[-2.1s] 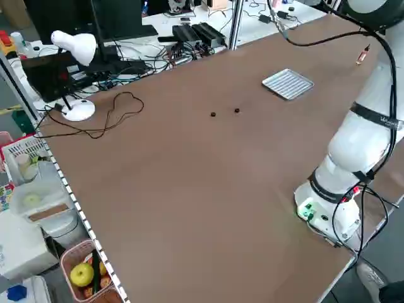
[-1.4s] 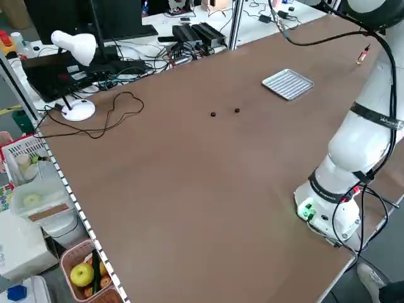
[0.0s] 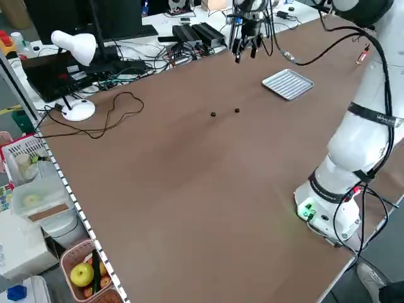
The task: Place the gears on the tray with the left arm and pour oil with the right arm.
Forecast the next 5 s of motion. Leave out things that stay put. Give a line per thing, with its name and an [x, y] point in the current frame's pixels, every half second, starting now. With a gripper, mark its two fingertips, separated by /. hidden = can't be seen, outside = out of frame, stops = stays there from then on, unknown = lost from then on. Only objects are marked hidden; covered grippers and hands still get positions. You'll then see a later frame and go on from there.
left gripper: [237, 62]/[252, 57] [236, 85]/[251, 79] [232, 98]/[246, 95] [230, 106]/[245, 101] [231, 109]/[244, 104] [231, 111]/[244, 107] [232, 112]/[242, 108] [233, 112]/[241, 109] [234, 112]/[240, 110] [234, 111]/[239, 110] [241, 107]/[245, 105]

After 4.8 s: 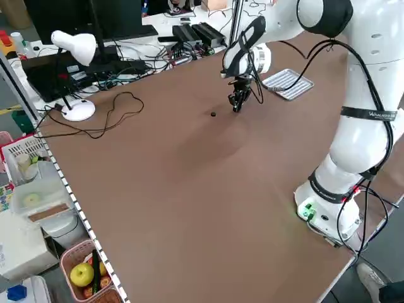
small black gear: [236, 110] [253, 99] [269, 88] [282, 80] [284, 87] [286, 86] stops
left gripper: [235, 111]/[239, 110] [251, 100]/[255, 99] [268, 89]/[271, 88] [281, 82]/[284, 80] [283, 88]/[286, 86] [285, 88]/[288, 85] [286, 87]/[290, 84] [283, 82]/[288, 77] [268, 78]/[277, 72] [243, 80]/[255, 74] [221, 84]/[236, 79]

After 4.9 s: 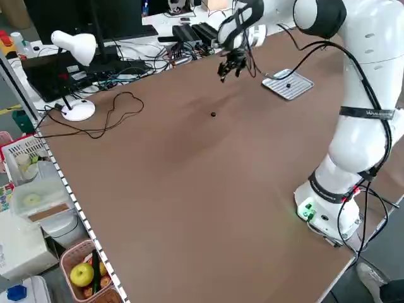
small black gear: [213, 114] [213, 114] [213, 114] [213, 114] [213, 114] [213, 114] [220, 109] [237, 97] [255, 89] [276, 87] [288, 86]
left gripper: [222, 82]/[237, 76] [216, 94]/[231, 88] [210, 106]/[226, 100] [205, 116]/[221, 110] [206, 118]/[220, 113] [209, 117]/[217, 113] [218, 111]/[222, 109] [235, 98]/[239, 96] [253, 90]/[257, 88] [275, 88]/[277, 86] [287, 88]/[290, 86]

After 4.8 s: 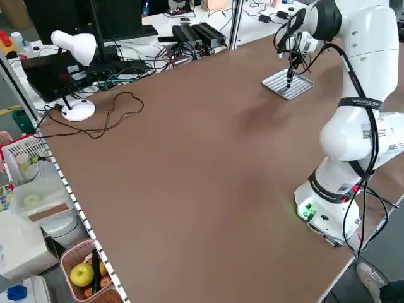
small oil bottle with red label: hidden hidden hidden hidden [324, 55] [319, 60] [314, 65] [312, 66] [311, 67] stops
left gripper: [287, 87]/[290, 85] [287, 89]/[289, 86] [282, 87]/[286, 84] [264, 73]/[272, 68] [246, 59]/[258, 52] [228, 45]/[242, 41] [210, 32]/[227, 30] [209, 21]/[227, 18] [212, 17]/[226, 14] [216, 17]/[223, 15] [217, 17]/[221, 16]
right gripper: outside outside [339, 59]/[344, 57] [330, 60]/[336, 56] [321, 60]/[327, 56] [318, 65]/[322, 60] [314, 69]/[317, 64] [314, 71]/[315, 64] [314, 72]/[314, 65] stops

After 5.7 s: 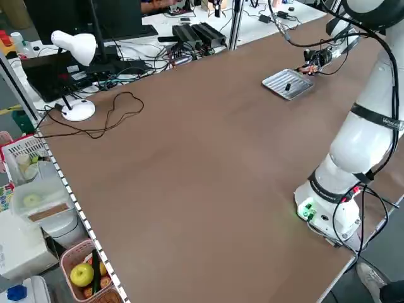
small oil bottle with red label: [307, 69] [316, 49] [325, 42] [333, 35] [340, 37] [347, 41] [352, 46] [351, 51] [350, 54] stops
right gripper: [311, 74]/[309, 67] [318, 52]/[314, 47] [325, 46]/[325, 41] [332, 39]/[336, 34] [339, 40]/[343, 37] [345, 43]/[350, 43] [349, 47]/[355, 48] [348, 52]/[353, 54] [347, 55]/[353, 57] stops

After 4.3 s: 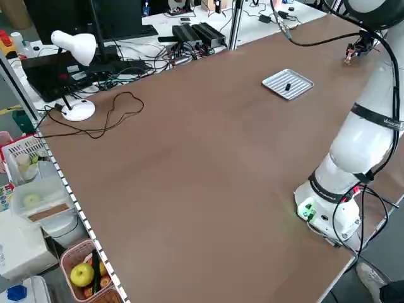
left gripper: [217, 13]/[220, 13] [217, 13]/[220, 13] [217, 13]/[220, 13] [216, 13]/[220, 12] [214, 13]/[224, 10] [212, 12]/[227, 8] [210, 12]/[229, 7] [209, 12]/[228, 7] [208, 12]/[227, 6] [210, 10]/[230, 5] [212, 9]/[229, 5]

